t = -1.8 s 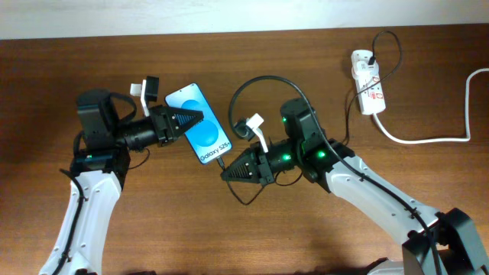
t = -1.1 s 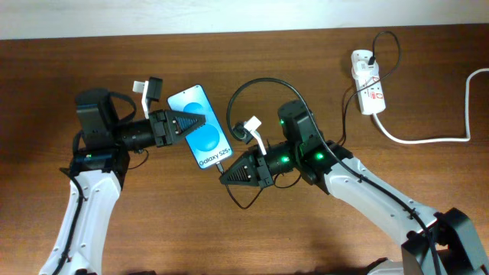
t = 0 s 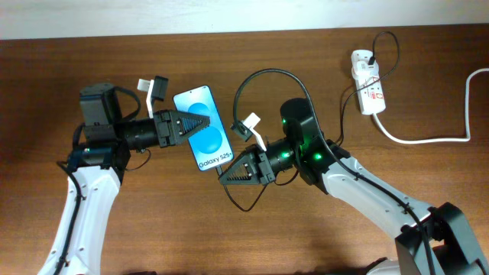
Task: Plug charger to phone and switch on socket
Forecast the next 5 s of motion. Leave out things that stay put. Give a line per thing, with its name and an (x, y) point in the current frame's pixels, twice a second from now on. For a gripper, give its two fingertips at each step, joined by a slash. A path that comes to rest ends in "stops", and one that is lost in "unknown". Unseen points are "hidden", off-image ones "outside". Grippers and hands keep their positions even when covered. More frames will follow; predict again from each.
blue-screen Galaxy phone: (203, 128) (209, 123) (209, 122) (201, 125) (192, 129) (184, 128) (184, 128) (193, 124) (194, 128) (195, 134) (192, 130)
robot's left gripper: (210, 123)/(211, 123) (216, 119)/(217, 119) (218, 119)/(218, 119) (219, 117)/(220, 117) (223, 143)/(223, 143) (189, 123)/(189, 123) (189, 124)/(189, 123) (199, 121)/(199, 121) (202, 126)/(202, 126) (203, 131)/(203, 131) (196, 127)/(197, 127)
robot's right gripper: (220, 177)/(220, 177) (218, 172)/(218, 172) (219, 170)/(219, 170) (232, 154)/(232, 154) (241, 117)/(244, 114) (237, 155)/(240, 148) (217, 171)/(218, 170) (218, 169)/(218, 168) (217, 171)/(217, 171) (218, 178)/(218, 177) (216, 165)/(219, 162)

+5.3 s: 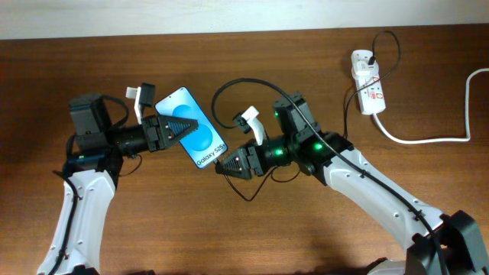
blue-screen Galaxy phone: (191, 128) (185, 144) (207, 155) (218, 157) (212, 151) (211, 151) (212, 152) (209, 153) (208, 151) (208, 148) (207, 146)
black charging cable: (328, 143) (329, 144) (333, 148) (332, 153) (329, 154) stops
robot's left gripper: (197, 123)/(197, 123) (189, 139)/(190, 138) (208, 150)/(209, 149) (223, 158)/(224, 157) (210, 147)/(211, 147) (213, 151)/(214, 150) (212, 149)/(213, 149) (204, 152)/(212, 150) (200, 148)/(222, 138) (200, 151)/(220, 133) (196, 146)/(217, 127)
robot's right gripper: (218, 169)/(227, 162) (250, 143)/(269, 143) (262, 149)/(284, 155) (289, 154)/(311, 163) (291, 167)/(314, 172) (292, 172)/(316, 175) stops

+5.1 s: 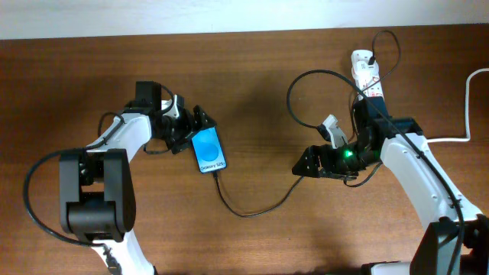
robot's left gripper: (194, 142)/(216, 124) (186, 146)/(210, 128) (190, 131)/(190, 131) (239, 146)/(239, 146) (208, 173)/(208, 173) (78, 236)/(128, 221) (56, 248)/(111, 226) outside/(87, 256) stops
robot's right gripper: (294, 172)/(319, 174) (294, 172)/(319, 174) (295, 171)/(320, 173) (295, 173)/(321, 175) (299, 173)/(326, 175) (299, 173)/(325, 174) (299, 172)/(325, 175) (299, 174)/(327, 179) (359, 110)/(359, 110) (400, 82)/(400, 82) (390, 83)/(390, 83)

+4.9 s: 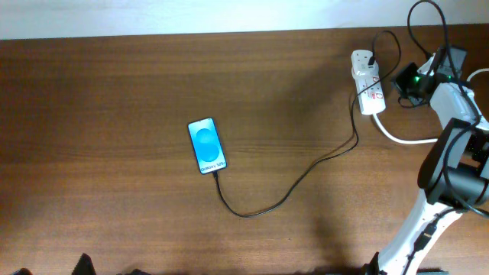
robot's right gripper: (393, 80)/(393, 80) (376, 75)/(376, 76) (375, 77)/(375, 77) (374, 76)/(374, 76) (372, 77)/(372, 77) (371, 79)/(371, 79) (325, 101)/(325, 101) (378, 89)/(379, 89) (406, 153)/(429, 159) (390, 191)/(440, 205) (387, 252)/(440, 255)

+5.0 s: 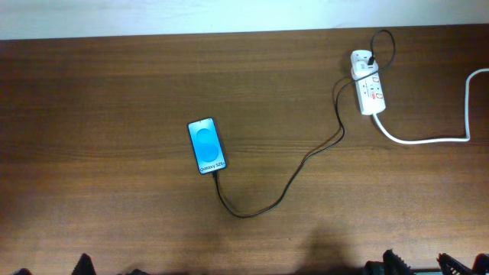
robot's left gripper: outside/(87, 256) outside/(87, 256) outside/(87, 256) outside/(87, 256) outside/(87, 256) outside/(87, 256) outside/(92, 255) (110, 213)/(144, 193) (128, 183)/(166, 175) (139, 173)/(179, 174) (138, 172)/(179, 175)
robot's right gripper: (387, 252)/(440, 255) (381, 238)/(432, 244) (346, 178)/(388, 167) (351, 161)/(390, 159) (349, 164)/(386, 165) stops

